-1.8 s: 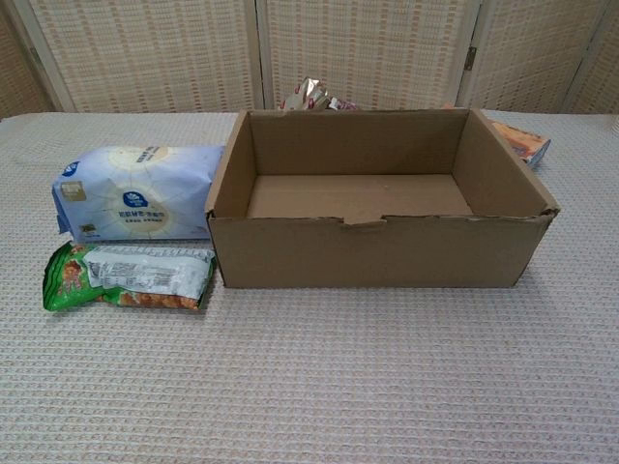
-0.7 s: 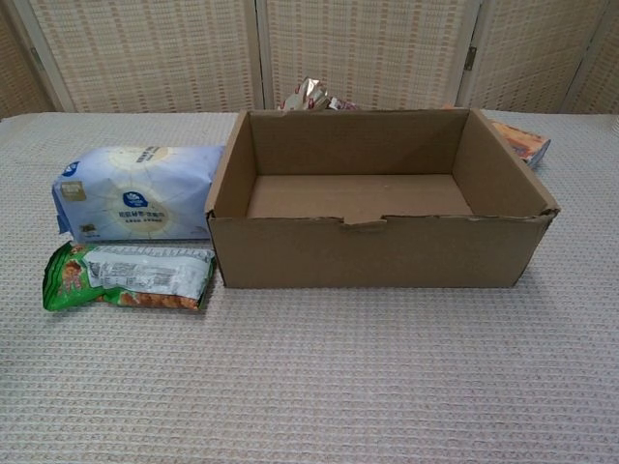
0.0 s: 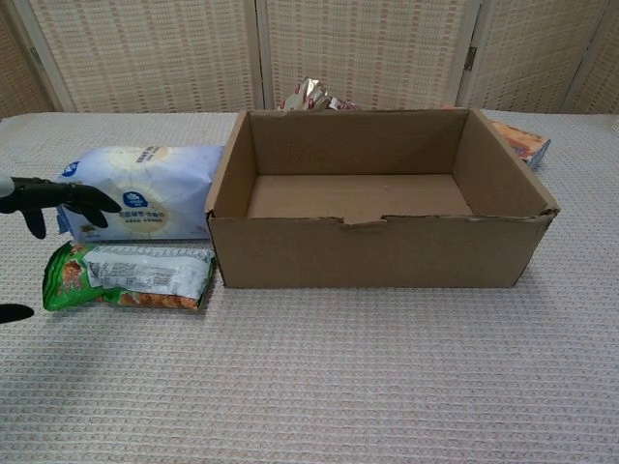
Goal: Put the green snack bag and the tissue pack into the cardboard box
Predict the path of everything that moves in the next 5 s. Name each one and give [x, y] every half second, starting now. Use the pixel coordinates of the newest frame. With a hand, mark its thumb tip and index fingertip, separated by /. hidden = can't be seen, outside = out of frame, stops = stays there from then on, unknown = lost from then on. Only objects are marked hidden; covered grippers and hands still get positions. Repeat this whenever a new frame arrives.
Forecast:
green snack bag: [129, 276] [129, 276] [129, 276] [119, 276] [99, 271] [57, 231] [61, 113] [214, 9] [346, 42] [393, 154] [407, 221]
five-fingered robot hand: [33, 311]/[121, 209] [72, 295]/[142, 218] [99, 305]/[161, 236] [108, 294]/[143, 255] [93, 285]/[104, 258] [42, 249]/[41, 214] [0, 208]/[0, 166] outside [332, 58]/[341, 24] [363, 91]/[398, 16] [289, 79]/[341, 0]

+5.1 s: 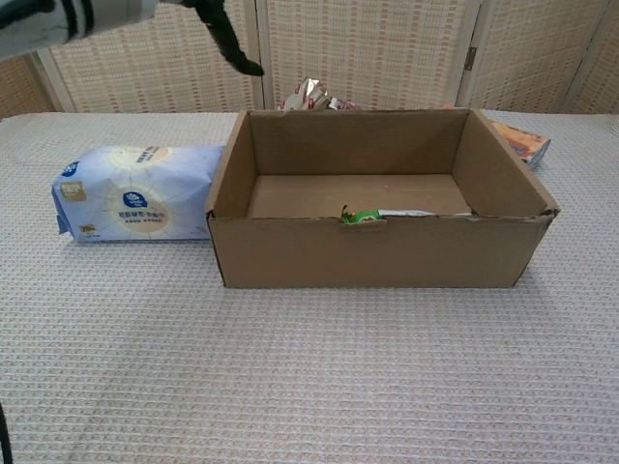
light blue tissue pack: [138, 193] [138, 193] [138, 193] [138, 193] [137, 190] [125, 158] [147, 70] [273, 28] [385, 73] [354, 134] [329, 173]
five-fingered robot hand: [263, 72]/[314, 0] [75, 169]/[144, 108] [114, 187]/[174, 126] [110, 199]/[162, 144] [123, 199]/[161, 146] [116, 168]/[146, 115] [129, 75]/[156, 40] [245, 34]/[271, 4] [352, 92]/[384, 17] [323, 87]/[370, 10] [180, 45]/[234, 0]

